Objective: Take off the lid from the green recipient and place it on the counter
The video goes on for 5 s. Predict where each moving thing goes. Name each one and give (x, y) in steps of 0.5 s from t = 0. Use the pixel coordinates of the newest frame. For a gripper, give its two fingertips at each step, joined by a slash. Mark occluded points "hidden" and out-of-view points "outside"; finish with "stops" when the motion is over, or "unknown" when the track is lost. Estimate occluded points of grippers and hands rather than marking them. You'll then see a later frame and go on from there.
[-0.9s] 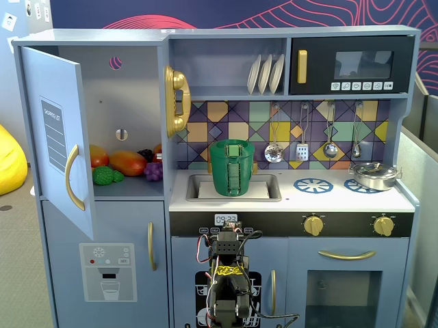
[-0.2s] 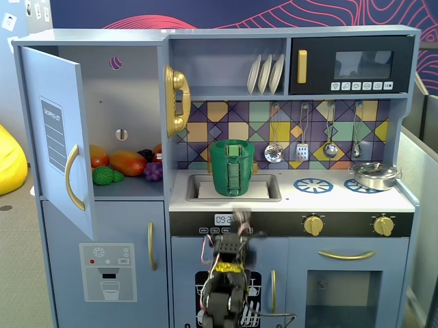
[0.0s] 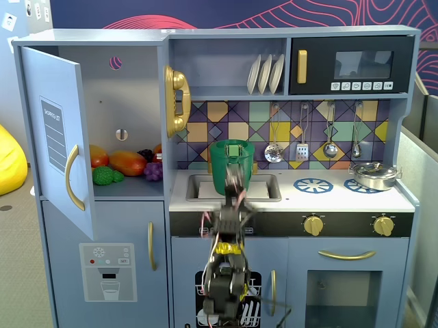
green lid: (232, 148) (232, 148) (232, 148) (240, 141) (248, 134) (257, 127) (303, 152) (309, 184) stops
black robot gripper: (229, 197)/(240, 197) (220, 154)/(240, 154) (223, 149)/(241, 149) (231, 142)/(247, 142) (238, 135)/(253, 136) (246, 128)/(259, 129) (288, 152)/(301, 155) (295, 184)/(309, 186) (290, 180)/(306, 183) (267, 149)/(282, 152) (227, 193)/(238, 193)

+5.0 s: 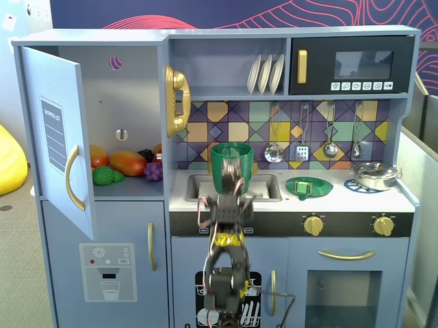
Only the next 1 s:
black robot gripper: (227, 193)/(238, 193) (231, 250)/(240, 250) (228, 251)/(237, 251)

